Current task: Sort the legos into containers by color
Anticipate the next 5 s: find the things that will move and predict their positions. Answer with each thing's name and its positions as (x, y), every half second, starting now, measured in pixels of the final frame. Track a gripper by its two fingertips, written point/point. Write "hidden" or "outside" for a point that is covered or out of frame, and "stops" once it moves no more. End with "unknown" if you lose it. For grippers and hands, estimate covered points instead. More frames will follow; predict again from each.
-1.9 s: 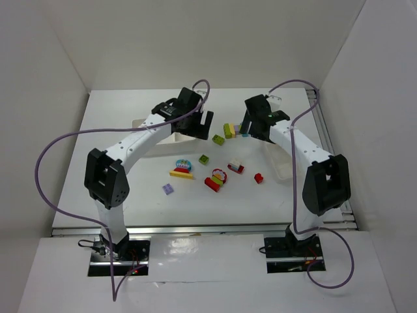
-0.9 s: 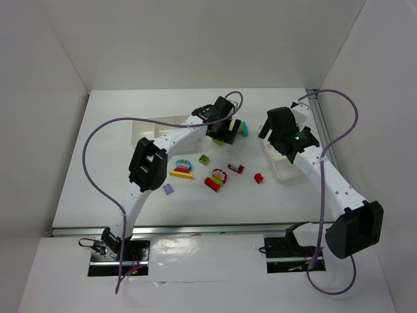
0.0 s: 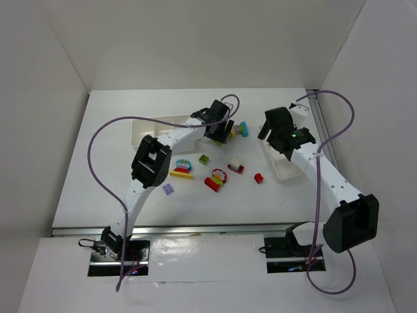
larger lime green brick: (218, 140) hidden hidden (182, 134) hidden hidden (184, 130) (184, 130) (184, 130) hidden (184, 130)
small lime green brick: (204, 160) (204, 160) (204, 160) (204, 160) (204, 160) (204, 160) (204, 160) (204, 159) hidden (182, 138) (182, 139)
robot's left gripper: (210, 136)/(224, 141) (214, 139)/(223, 143) (207, 124)/(217, 128) (174, 122)/(191, 123) (193, 138)/(211, 143) (197, 154)/(212, 161) (202, 157)/(208, 160) (202, 159)/(209, 162) (197, 126)/(203, 128) (176, 126)/(193, 127) (157, 175)/(175, 171)
robot's right gripper: (268, 135)/(289, 145) (269, 135)/(290, 146) (271, 135)/(291, 145) (269, 134)/(290, 145) (270, 134)/(291, 144) (270, 144)/(291, 153) stops

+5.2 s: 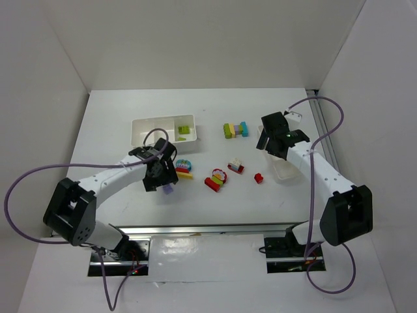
purple square brick: (168, 189) (168, 189) (169, 188) (171, 188) hidden hidden hidden hidden (276, 144) (281, 151) hidden
robot's left gripper: (156, 189)/(173, 183) (162, 188)/(174, 182) (163, 190)/(176, 183) (171, 188)/(178, 185) (185, 162)/(192, 161) (226, 143)/(232, 144) (256, 145)/(261, 145) (267, 125)/(273, 125) (271, 131)/(285, 130) (235, 119)/(250, 120) (186, 156)/(200, 159)
robot's right gripper: (267, 147)/(288, 155) (266, 147)/(287, 155) (266, 146)/(287, 154) (266, 146)/(287, 154) (266, 141)/(287, 149) (276, 132)/(296, 146) (290, 135)/(307, 153) (293, 138)/(311, 156) (298, 136)/(317, 154) (289, 145)/(308, 161) (256, 158)/(276, 167)

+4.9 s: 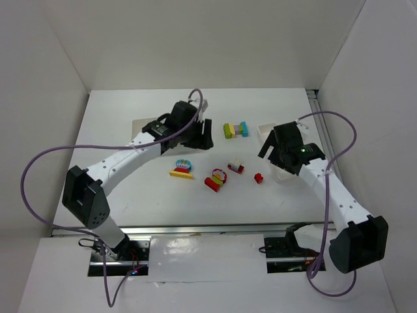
small lime green brick: hidden hidden hidden (182, 139) (182, 139) (183, 140) (187, 142) (191, 144) stops
small red brick: (259, 178) (259, 178) (259, 178) (258, 177) hidden hidden hidden hidden (171, 153) stops
wide white three-compartment tray: (164, 134) (164, 134) (164, 134) (164, 134) (164, 134) (165, 137) (168, 142) (173, 147) stops
robot's left gripper: (197, 142)/(211, 144) (189, 164)/(202, 169) (188, 158)/(202, 162) (172, 137)/(187, 137) (125, 128)/(139, 121) (129, 125)/(141, 116) (138, 145)/(150, 136) (123, 126)/(139, 116) (130, 127)/(148, 119) (173, 123)/(191, 120) (175, 125)/(192, 123)
robot's right gripper: (263, 155)/(283, 166) (251, 169)/(268, 173) (252, 179)/(265, 180) (254, 176)/(262, 177) (240, 142)/(248, 143) (231, 139)/(239, 139) (223, 135)/(231, 136) (178, 140)/(185, 138) (190, 138)/(199, 136) (232, 158)/(250, 159) (233, 163)/(247, 158)

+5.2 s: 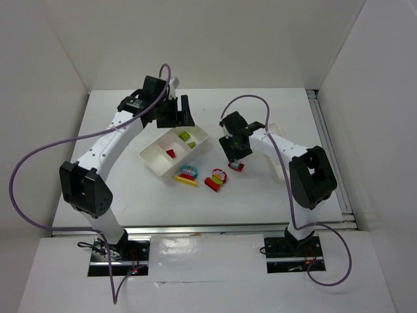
white brick: (237, 161) (236, 161) hidden (237, 163) hidden hidden hidden hidden hidden hidden (280, 156)
teal square brick: (236, 165) (236, 164) (235, 166) (236, 166) (237, 156) (228, 143) (220, 139) (218, 138) (219, 138) (217, 135) (216, 132)
curved red brick: (236, 167) (236, 166) (236, 167) (237, 167) (236, 158) (225, 145) (217, 140) (216, 139) (215, 140) (213, 137) (212, 136)
robot's left gripper: (175, 125)/(193, 124) (177, 123)/(194, 122) (179, 125)/(195, 124) (179, 126)/(196, 125) (182, 125)/(198, 124) (200, 137)/(206, 139) (209, 141)/(214, 144) (213, 144)/(217, 146) (218, 142)/(218, 143) (211, 144)/(213, 143) (212, 137)/(216, 137)
robot's right gripper: (231, 162)/(241, 157) (229, 162)/(239, 157) (230, 169)/(242, 164) (233, 164)/(246, 158) (234, 161)/(241, 159) (229, 139)/(235, 139) (223, 135)/(226, 135) (222, 136)/(224, 136) (221, 136)/(224, 136) (250, 131)/(257, 133) (285, 161)/(292, 166)

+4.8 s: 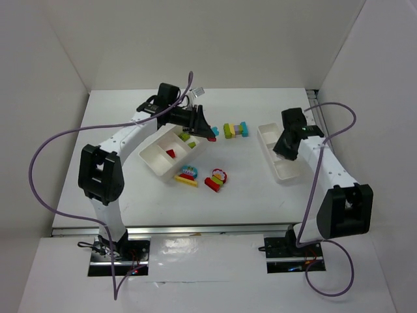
teal square brick: (215, 131) (217, 134) (219, 137) (219, 141) (219, 141) (227, 136) (257, 134) (270, 134) (274, 132) (273, 134) (272, 137)
curved red brick: (211, 135) (213, 138) (214, 140) (215, 142) (215, 142) (212, 140) (203, 142) (191, 139) (184, 136) (184, 136) (176, 139)
robot's left gripper: (210, 137)/(214, 137) (212, 139)/(216, 139) (215, 142)/(217, 142) (216, 144)/(217, 145) (216, 144)/(217, 145) (214, 140)/(215, 141) (203, 142)/(207, 142) (183, 135)/(190, 135) (180, 134)/(187, 135) (180, 134)/(186, 134) (176, 136)/(183, 136)
robot's right gripper: (279, 153)/(286, 157) (282, 160)/(297, 169) (257, 135)/(271, 142) (217, 133)/(225, 133) (215, 136)/(218, 135) (223, 131)/(228, 131) (256, 128)/(264, 130) (268, 132)/(275, 134) (274, 126)/(281, 128) (269, 123)/(280, 126) (275, 120)/(286, 124)

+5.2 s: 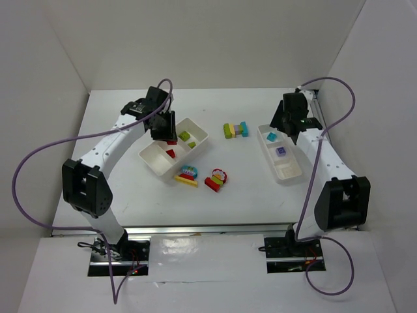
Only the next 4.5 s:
red and green flower brick stack: (216, 180) (216, 180) (216, 180) (216, 180) (216, 180) (217, 180) (223, 171) (231, 154) stops
robot's left gripper: (167, 140)/(174, 139) (161, 147)/(168, 146) (159, 144)/(179, 141) (174, 138)/(189, 138) (173, 142)/(188, 142) (170, 142)/(185, 141) (186, 147)/(202, 147) (209, 157)/(220, 154) (217, 160)/(225, 156) (223, 155)/(226, 153)
robot's right gripper: (276, 123)/(289, 128) (275, 126)/(289, 131) (275, 127)/(289, 132) (242, 137)/(256, 138) (214, 173)/(230, 169) (213, 175)/(228, 173) (222, 161)/(234, 161) (229, 146)/(241, 148) stops

